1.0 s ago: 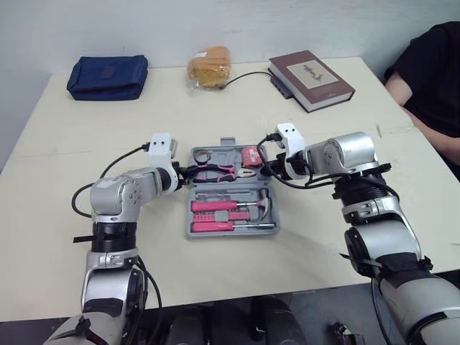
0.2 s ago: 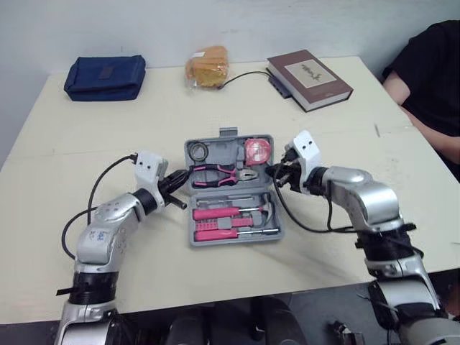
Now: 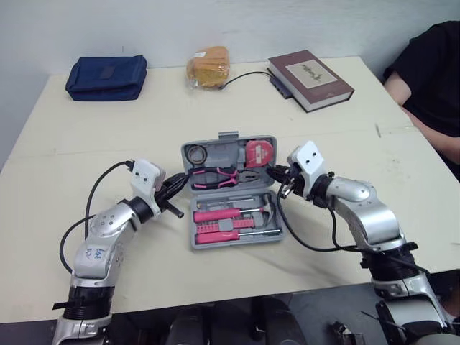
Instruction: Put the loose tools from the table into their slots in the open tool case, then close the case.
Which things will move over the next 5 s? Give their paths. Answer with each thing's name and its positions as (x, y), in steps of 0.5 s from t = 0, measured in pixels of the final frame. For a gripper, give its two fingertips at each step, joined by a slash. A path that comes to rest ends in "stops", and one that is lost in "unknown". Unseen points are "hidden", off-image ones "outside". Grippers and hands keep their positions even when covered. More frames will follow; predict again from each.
grey plastic tool case: (234, 191) (235, 216) (241, 232) (243, 235) (244, 235) (240, 232) (235, 225) stops
left gripper: (185, 173)/(188, 177) (179, 197)/(185, 202) (135, 213)/(155, 237) (158, 195)/(165, 204) (195, 190)/(196, 193) (207, 207)/(207, 211) (200, 207)/(200, 210) (215, 183)/(216, 187) (235, 204)/(236, 207) (244, 212)/(244, 216) (244, 212)/(244, 216)
right gripper: (268, 167)/(266, 171) (284, 186)/(274, 192) (318, 194)/(306, 220) (315, 237)/(312, 247) (295, 258)/(294, 262) (277, 243)/(276, 247) (271, 210)/(269, 213) (285, 208)/(284, 211) (274, 219)/(273, 222) (267, 225)/(265, 228) (262, 226)/(260, 231)

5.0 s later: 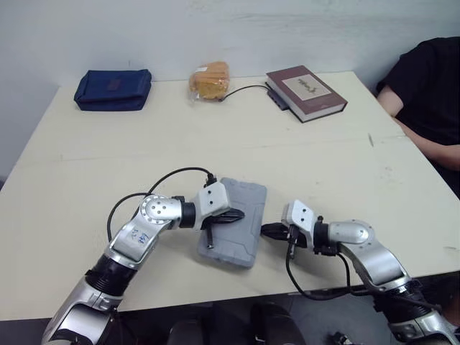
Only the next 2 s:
left gripper: (244, 212)/(244, 216) (240, 213)/(241, 216) (213, 196)/(213, 200) (120, 202)/(142, 224) (75, 211)/(104, 236)
right gripper: (262, 226)/(260, 231) (255, 221)/(254, 226) (287, 213)/(286, 217) (308, 178)/(301, 206) (325, 175)/(319, 209)

